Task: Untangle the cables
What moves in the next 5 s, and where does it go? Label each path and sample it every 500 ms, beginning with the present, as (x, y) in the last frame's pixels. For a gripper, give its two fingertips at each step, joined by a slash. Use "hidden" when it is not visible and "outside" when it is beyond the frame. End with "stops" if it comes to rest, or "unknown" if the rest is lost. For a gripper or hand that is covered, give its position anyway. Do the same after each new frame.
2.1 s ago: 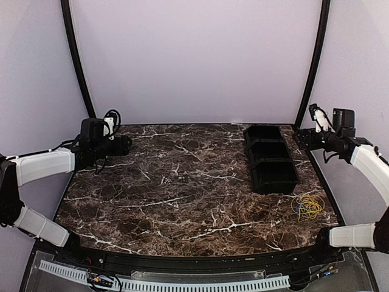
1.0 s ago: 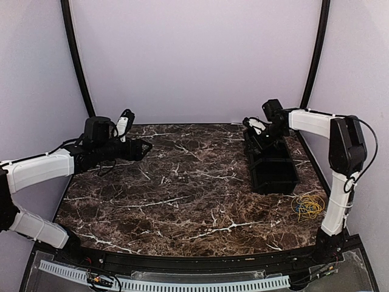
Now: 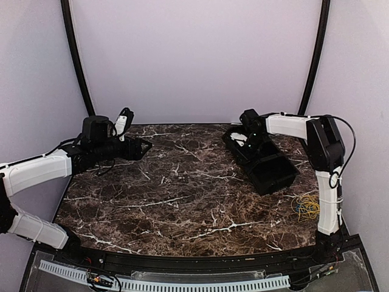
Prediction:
black three-compartment bin: (260, 161) (222, 161) (218, 157) (213, 153) (209, 149) stops
yellow cable: (308, 206) (308, 206) (308, 206) (308, 206) (308, 206) (309, 206) (274, 202) (208, 197) (203, 201) stops
blue cable: (301, 207) (301, 207) (301, 207) (301, 207) (301, 207) (301, 207) (265, 202) (201, 197) (197, 202) stops
blue cable: (300, 208) (300, 208) (300, 208) (300, 208) (300, 208) (300, 208) (265, 203) (201, 197) (197, 203) stops
robot's left gripper: (137, 142)/(152, 145) (137, 138)/(151, 142) (137, 138)/(151, 141) (138, 139)/(152, 142) (142, 141)/(155, 146) (146, 144)/(158, 150) (143, 143)/(157, 149) (155, 155)/(166, 161) (168, 181)/(175, 189) (182, 203)/(187, 210) (186, 208)/(191, 216)
robot's right gripper: (237, 164)/(242, 159) (215, 177)/(216, 173) (204, 168)/(205, 159) (227, 157)/(229, 138) (299, 196)/(304, 175) (307, 218)/(311, 198) (279, 198)/(279, 193) (212, 201)/(209, 186) (217, 199)/(213, 180) (208, 201)/(206, 184) (206, 205)/(205, 188)

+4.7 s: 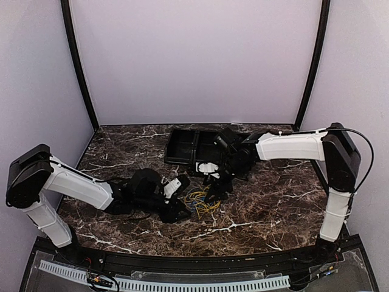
yellow cable: (203, 201) (203, 201) (204, 201) (204, 198) (204, 197) (207, 195) (208, 194) (208, 193) stops
blue cable: (197, 202) (197, 202) (198, 201) (192, 194) (186, 169) (176, 146) (104, 97) (134, 113) (166, 120) (173, 120) (186, 114)
blue cable: (197, 203) (197, 203) (198, 201) (193, 198) (192, 197) (198, 195) (200, 195) (200, 196) stops
robot's left gripper: (185, 207)/(190, 214) (188, 206)/(193, 213) (193, 209)/(194, 210) (186, 182)/(186, 182) (171, 151)/(171, 151) (146, 99)/(147, 100) (99, 44)/(99, 44) (121, 46)/(122, 46) (148, 74)/(148, 74) (171, 71)/(171, 71) (179, 66)/(179, 66)
robot's right gripper: (206, 202)/(205, 185) (205, 204)/(205, 188) (204, 205)/(204, 189) (208, 203)/(208, 202) (209, 201)/(209, 198) (212, 199)/(212, 196) (214, 198)/(215, 195) (216, 199)/(217, 187) (220, 185)/(222, 165) (246, 171)/(252, 153) (254, 167)/(263, 150)

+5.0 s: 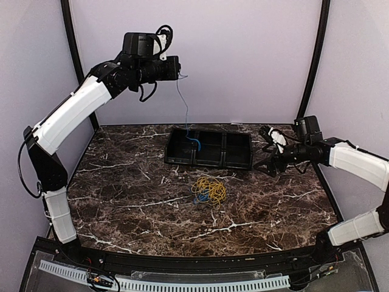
blue cable: (187, 114) (185, 119) (175, 106) (183, 117) (178, 78) (181, 97) (184, 117) (186, 135) (187, 148) (185, 152) (185, 153)
robot's left gripper: (180, 67)/(180, 67) (175, 73)/(175, 73) (175, 71)/(175, 71) (183, 104)/(183, 104) (170, 44)/(171, 44) (181, 67)/(181, 67) (180, 73)/(180, 73) (180, 118)/(180, 118) (180, 120)/(181, 120) (182, 130)/(182, 130) (182, 133)/(184, 133)
robot's right gripper: (254, 167)/(263, 150) (254, 168)/(263, 151) (253, 173)/(261, 156) (253, 176)/(261, 160) (253, 178)/(261, 162) (253, 178)/(261, 162) (254, 179)/(261, 163) (254, 181)/(261, 165) stops

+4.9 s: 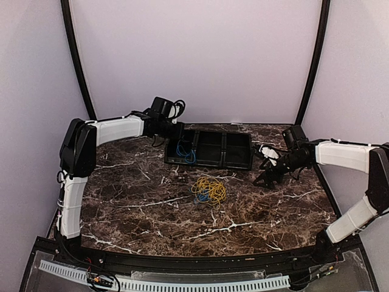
robot's left gripper: (183, 133)/(183, 133) (172, 136)/(183, 138) (180, 151)/(192, 153) (175, 157)/(186, 156) (184, 143)/(185, 143) (178, 141)/(185, 140) (177, 143)/(187, 149) (185, 147)/(188, 153) (186, 148)/(186, 149) (182, 141)/(186, 145) (171, 124)/(185, 130)
robot's right gripper: (254, 184)/(261, 168) (254, 184)/(261, 168) (254, 185)/(260, 169) (253, 186)/(260, 170) (253, 186)/(260, 170) (253, 187)/(260, 170) (252, 189)/(258, 173) stops

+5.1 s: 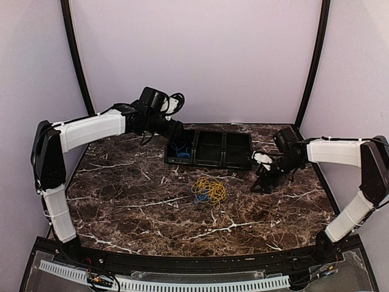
blue cable: (202, 197) (202, 197) (202, 197) (201, 197) (201, 197) (201, 195) (199, 188) (181, 156) (159, 120) (144, 107) (99, 76)
robot's left gripper: (170, 125)/(183, 132) (171, 161)/(178, 165) (178, 183)/(188, 180) (185, 184)/(190, 181) (190, 187)/(192, 186) (190, 192)/(192, 191) (189, 177)/(190, 177) (160, 117)/(161, 117) (118, 45)/(119, 45) (98, 34)/(99, 34) (96, 32)/(97, 32)
robot's right gripper: (251, 190)/(257, 174) (231, 170)/(234, 151) (210, 190)/(211, 171) (208, 197)/(208, 177) (207, 199)/(208, 181) (208, 202)/(209, 184) (210, 199)/(210, 194) (208, 198)/(208, 197) (207, 198)/(207, 197) (205, 197)/(205, 196) (204, 199)/(205, 196)

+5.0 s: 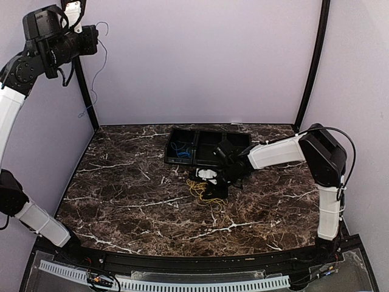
blue cable: (97, 74) (150, 118) (155, 103) (161, 95) (171, 91) (181, 118) (184, 138) (183, 147) stops
robot's left gripper: (97, 33)/(97, 33) (120, 50)/(121, 50) (142, 54)/(142, 54) (151, 39)/(152, 39) (160, 37)/(160, 37) (173, 78)/(174, 78) (179, 113)/(180, 113) (181, 135)/(181, 134) (179, 140)/(186, 140) (167, 129)/(176, 131) (170, 151)/(177, 158)
robot's right gripper: (204, 198)/(205, 196) (208, 198)/(210, 180) (223, 177)/(227, 158) (251, 187)/(260, 173) (249, 187)/(257, 173) (249, 189)/(256, 176) (248, 190)/(255, 177) (248, 192)/(255, 179) (248, 192)/(255, 179) (247, 192)/(254, 179) (246, 194)/(252, 181)

